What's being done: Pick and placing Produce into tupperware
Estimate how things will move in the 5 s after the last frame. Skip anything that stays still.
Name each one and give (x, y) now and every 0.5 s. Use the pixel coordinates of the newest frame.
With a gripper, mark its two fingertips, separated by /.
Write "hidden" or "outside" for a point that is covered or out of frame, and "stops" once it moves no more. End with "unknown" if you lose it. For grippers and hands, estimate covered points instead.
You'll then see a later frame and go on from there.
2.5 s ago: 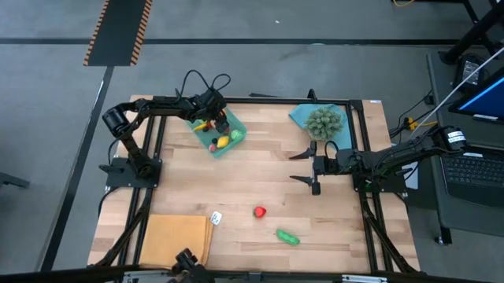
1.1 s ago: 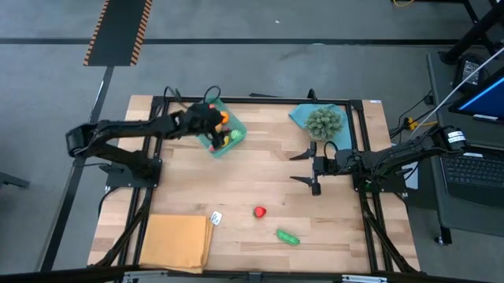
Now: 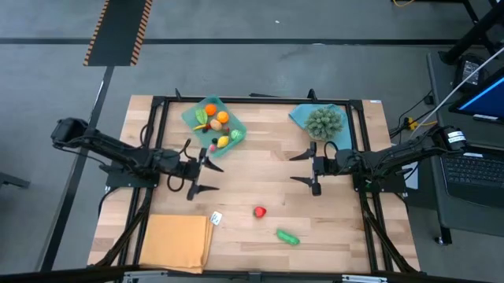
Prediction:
robot's left gripper: (224, 172)/(220, 188) (222, 182)/(215, 199) (232, 190)/(226, 207) (251, 199)/(247, 216) (264, 201)/(262, 218) (264, 202)/(262, 218) (263, 204)/(262, 220) (261, 204)/(260, 219) (261, 205)/(261, 220) (261, 204)/(262, 218) (260, 205)/(260, 215)
robot's right gripper: (290, 177)/(289, 160) (290, 177)/(289, 160) (291, 181)/(289, 164) (295, 193)/(290, 177) (298, 199)/(291, 183) stops

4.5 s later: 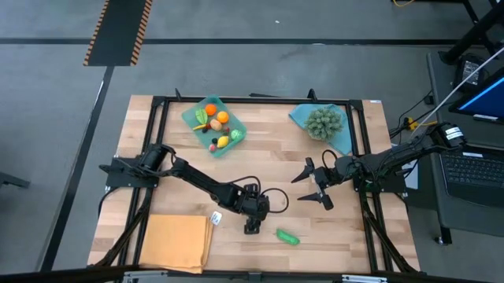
red toy strawberry: hidden hidden hidden hidden (226, 166) (216, 151) (203, 129) (196, 123) hidden hidden hidden
robot's left gripper: (261, 204)/(262, 218) (260, 205)/(260, 215) (256, 195)/(255, 206) (240, 166)/(240, 178) (231, 164)/(231, 175) (220, 145)/(223, 154) (205, 127)/(210, 134) (195, 121)/(200, 128) (202, 120)/(206, 127) stops
robot's right gripper: (298, 200)/(292, 183) (298, 200)/(292, 184) (298, 200)/(292, 184) (299, 202)/(293, 186) (299, 202)/(292, 186) (296, 196)/(291, 179) (293, 189)/(291, 172) (290, 174)/(290, 159) stops

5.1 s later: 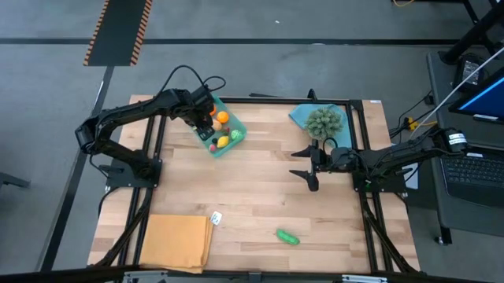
robot's left gripper: (201, 121)/(207, 128) (203, 125)/(208, 132) (205, 129)/(210, 135) (204, 133)/(209, 140) (204, 138)/(209, 144) (205, 133)/(210, 141) (217, 121)/(222, 130) (226, 135)/(227, 148) (226, 158)/(224, 171) (223, 174)/(219, 187) (222, 180)/(216, 194)
robot's right gripper: (290, 171)/(291, 156) (290, 171)/(291, 156) (290, 171)/(291, 156) (290, 171)/(291, 156) (290, 171)/(291, 156) (290, 171)/(291, 156) (290, 171)/(291, 156) (289, 171)/(290, 155) (290, 169)/(291, 152) (295, 179)/(293, 163) (303, 201)/(301, 185)

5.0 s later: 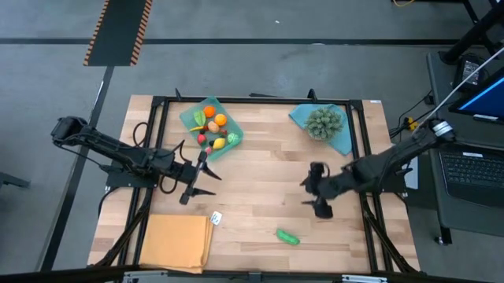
green toy cucumber: (288, 237) (288, 237) (288, 237) (288, 237) (288, 237) (288, 237) (288, 236) (285, 229) (282, 216) (285, 196) (286, 186)
robot's left gripper: (222, 180)/(216, 194) (220, 185)/(214, 198) (220, 185)/(214, 198) (220, 185)/(214, 198) (220, 186)/(214, 199) (220, 186)/(214, 199) (220, 186)/(214, 199) (220, 186)/(214, 199) (220, 186)/(214, 199) (222, 176)/(218, 190) (224, 162)/(222, 176)
robot's right gripper: (303, 201)/(301, 185) (297, 233)/(298, 215) (291, 246)/(295, 229) (290, 247)/(295, 230) (290, 249)/(294, 232) (289, 246)/(293, 230) (290, 242)/(293, 233) (289, 239)/(291, 232) (284, 220)/(286, 213) (283, 205)/(285, 198) (284, 192)/(283, 185)

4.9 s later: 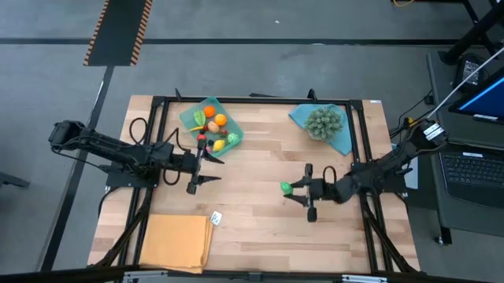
green toy cucumber: (287, 189) (283, 175) (277, 166) (264, 161) (251, 156) (246, 154) (246, 153) (246, 154) (243, 147) (230, 134) (219, 127)
robot's left gripper: (225, 164)/(222, 178) (222, 155)/(221, 169) (222, 153)/(221, 166) (223, 149)/(223, 161) (239, 146)/(239, 158) (251, 149)/(251, 160) (252, 153)/(252, 159) (252, 153)/(252, 159) (250, 146)/(249, 152) (237, 133)/(237, 139) (226, 128)/(228, 133)
robot's right gripper: (283, 196)/(283, 188) (281, 182)/(280, 175) (279, 174)/(278, 167) (269, 164)/(268, 157) (251, 162)/(250, 155) (245, 162)/(244, 155) (245, 162)/(244, 155) (246, 164)/(243, 152) (247, 160)/(244, 144) (261, 153)/(261, 140) (273, 150)/(277, 137)

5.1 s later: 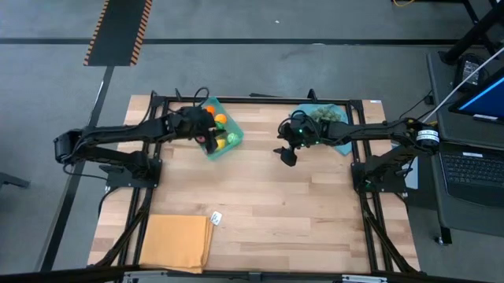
green toy cucumber: (217, 126) (208, 121) (204, 121) (200, 122) (197, 122) (197, 122) (198, 122) (197, 123) hidden hidden (197, 123)
robot's left gripper: (223, 126)/(226, 131) (213, 121)/(216, 126) (204, 116)/(206, 121) (202, 115)/(204, 120) (199, 116)/(201, 120) (199, 116)/(201, 121) (198, 114)/(201, 122) (219, 114)/(221, 121) (222, 131)/(222, 140) (196, 133)/(197, 143) (201, 143)/(201, 153)

